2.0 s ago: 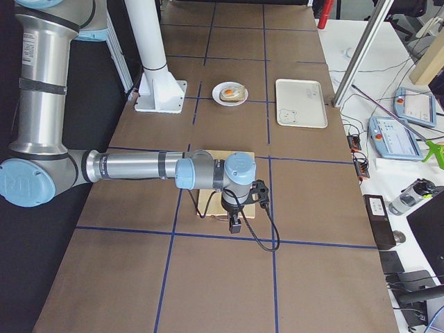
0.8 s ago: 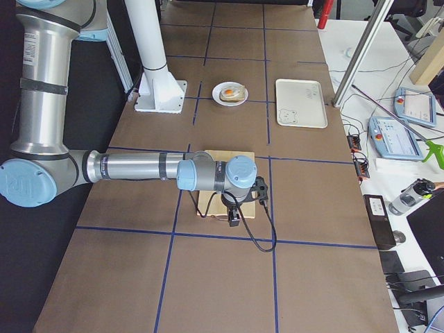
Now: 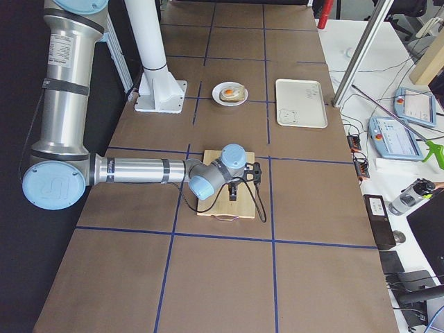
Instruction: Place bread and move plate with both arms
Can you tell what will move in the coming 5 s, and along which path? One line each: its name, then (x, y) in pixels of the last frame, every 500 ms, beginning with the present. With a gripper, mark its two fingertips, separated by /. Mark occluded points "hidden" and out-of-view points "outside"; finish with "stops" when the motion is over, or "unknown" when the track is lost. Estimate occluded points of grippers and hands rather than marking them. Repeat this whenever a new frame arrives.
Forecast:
plain bread slice: hidden hidden (228, 176) (228, 176) (228, 176) (227, 172) (226, 168) (225, 164) (233, 136) (238, 113) (235, 102)
robot's right gripper: (233, 177)/(233, 197) (230, 170)/(228, 187) (228, 172)/(226, 187) (227, 175)/(225, 185) (226, 180)/(225, 182) (224, 179)/(224, 180) (223, 178)/(223, 178) (224, 167)/(224, 167) (235, 139)/(235, 140) (245, 103)/(245, 104) (237, 86)/(237, 86)

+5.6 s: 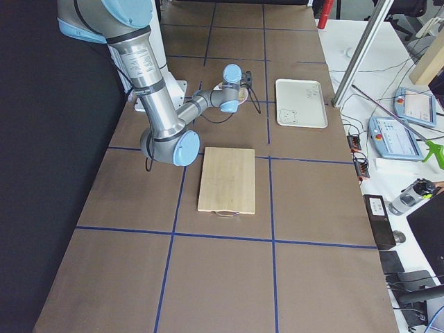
robot's left gripper: outside outside outside outside outside outside outside/(245, 0) (244, 10)/(244, 13) (240, 32)/(243, 34) (235, 56)/(239, 56) (234, 70)/(239, 66)
robot's right gripper: (231, 88)/(231, 88) (231, 91)/(231, 91) (231, 92)/(231, 93) (231, 93)/(231, 94) (231, 95)/(231, 95) (231, 93)/(231, 98) (236, 86)/(236, 101) (248, 99)/(247, 115) (252, 115)/(252, 132) (251, 127)/(252, 144) (251, 129)/(252, 146)

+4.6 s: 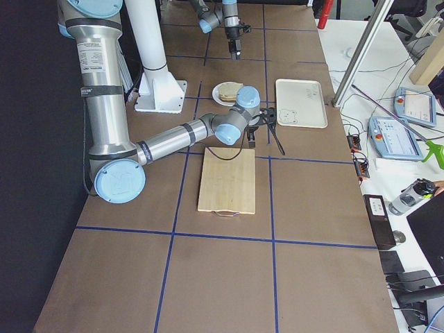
plain bread slice: (231, 90) (231, 90) (231, 90) (231, 90) (231, 90) (231, 90) (231, 90) (232, 90) (242, 88) (258, 84) (273, 82)
white plate: (230, 94) (230, 94) (230, 94) (230, 94) (230, 94) (230, 94) (230, 94) (230, 94) (241, 91) (256, 88) (270, 86)
bread slice with fried egg: (232, 94) (232, 94) (232, 94) (232, 94) (232, 94) (232, 94) (232, 94) (233, 94) (244, 91) (259, 88) (273, 86)
robot's left gripper: (234, 60)/(238, 60) (234, 72)/(239, 67) (232, 78)/(236, 73) (230, 83)/(232, 80) (229, 85)/(231, 83) (230, 86)/(231, 84) (229, 87)/(230, 85) (229, 87)/(229, 87) (229, 86)/(229, 86) (242, 80)/(242, 79) (267, 79)/(267, 79)

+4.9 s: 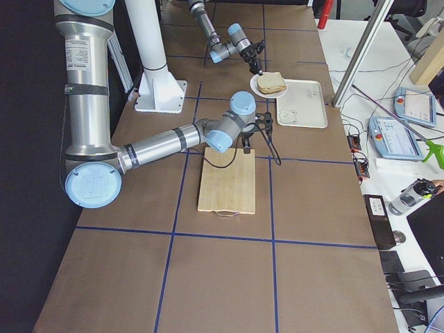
plain bread slice: (271, 81) (280, 86) (289, 91) (296, 94) stops
white plate: (268, 85) (277, 90) (286, 95) (293, 99) stops
bread slice with fried egg: (272, 85) (281, 90) (289, 94) (296, 98) stops
robot's left gripper: (262, 78)/(263, 77) (282, 86)/(283, 86) (285, 90)/(285, 90) (285, 91)/(285, 91) (285, 90)/(288, 88) (281, 84)/(287, 81) (282, 62)/(288, 59) (286, 29)/(289, 28) (285, 10)/(285, 13) (276, 0)/(274, 6) outside
robot's right gripper: (246, 132)/(248, 150) (244, 133)/(245, 152) (243, 134)/(244, 153) (243, 134)/(244, 153) (243, 134)/(244, 153) (244, 134)/(245, 153) (248, 141)/(250, 161) (252, 159)/(255, 178) (252, 167)/(255, 187) (247, 179)/(250, 200) (232, 194)/(236, 216)

